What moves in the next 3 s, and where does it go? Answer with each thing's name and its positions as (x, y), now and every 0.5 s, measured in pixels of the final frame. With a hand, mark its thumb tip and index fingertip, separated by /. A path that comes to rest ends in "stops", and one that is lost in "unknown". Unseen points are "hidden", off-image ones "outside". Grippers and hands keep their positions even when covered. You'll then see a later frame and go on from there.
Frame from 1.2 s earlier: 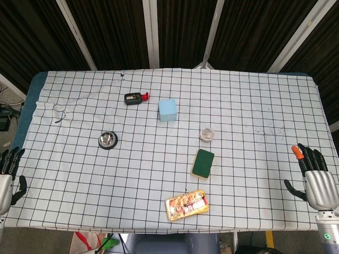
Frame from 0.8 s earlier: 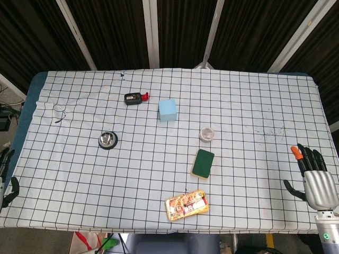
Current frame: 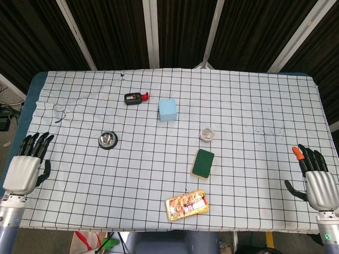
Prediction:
left robot hand: (48, 161)/(53, 136) (81, 147)/(88, 126) (100, 144)/(108, 126) (108, 145)/(117, 126) (108, 141)/(117, 122) (44, 157)/(49, 131) (25, 166)/(26, 140)

